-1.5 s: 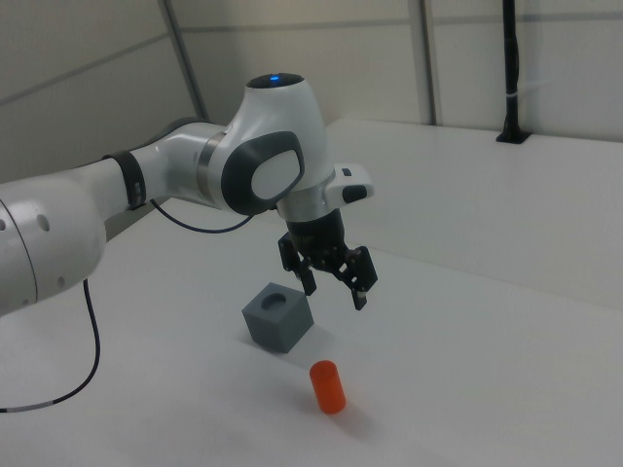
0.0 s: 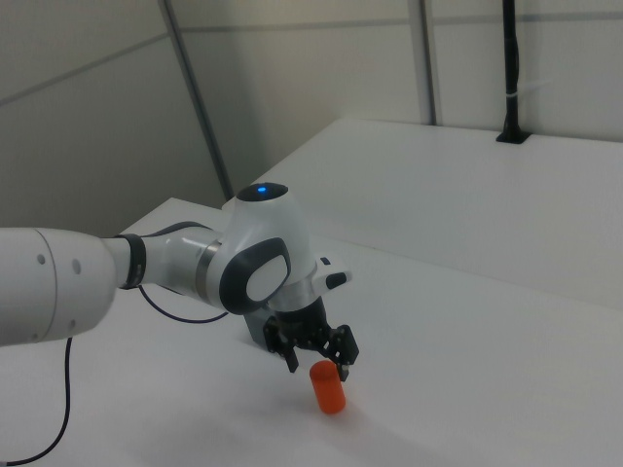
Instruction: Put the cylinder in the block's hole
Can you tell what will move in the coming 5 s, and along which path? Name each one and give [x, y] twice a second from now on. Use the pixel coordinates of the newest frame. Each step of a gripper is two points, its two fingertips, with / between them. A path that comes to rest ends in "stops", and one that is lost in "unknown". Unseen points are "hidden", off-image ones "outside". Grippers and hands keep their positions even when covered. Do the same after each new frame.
orange cylinder: [327, 387] [328, 387] [315, 363] [292, 321] [268, 280] [270, 284] [273, 287] [273, 289] [270, 288] stops
gripper: [344, 378]/[297, 370] [344, 380]/[317, 377] [345, 358]/[320, 354] [309, 282]/[285, 277] [281, 274]/[259, 269] [284, 275]/[262, 270] [286, 281]/[261, 276] [295, 278]/[254, 272] [280, 279]/[258, 276] [272, 278]/[249, 275] [273, 278]/[250, 275]

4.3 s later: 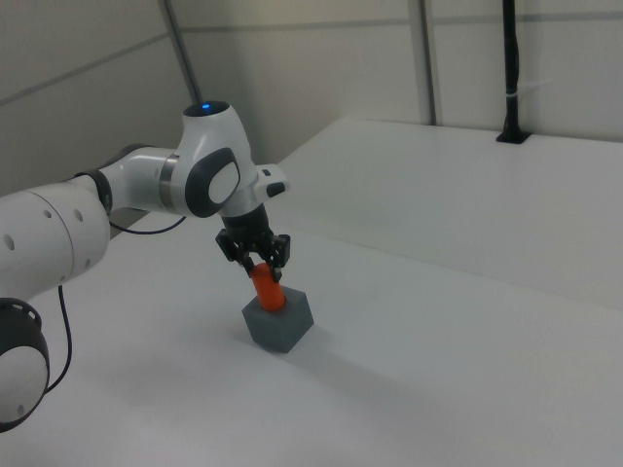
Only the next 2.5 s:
gripper: [277, 279]/[254, 276] [272, 278]/[249, 275] [282, 276]/[247, 272] [314, 270]/[271, 264] [345, 295]/[298, 290] [353, 300]/[305, 293]

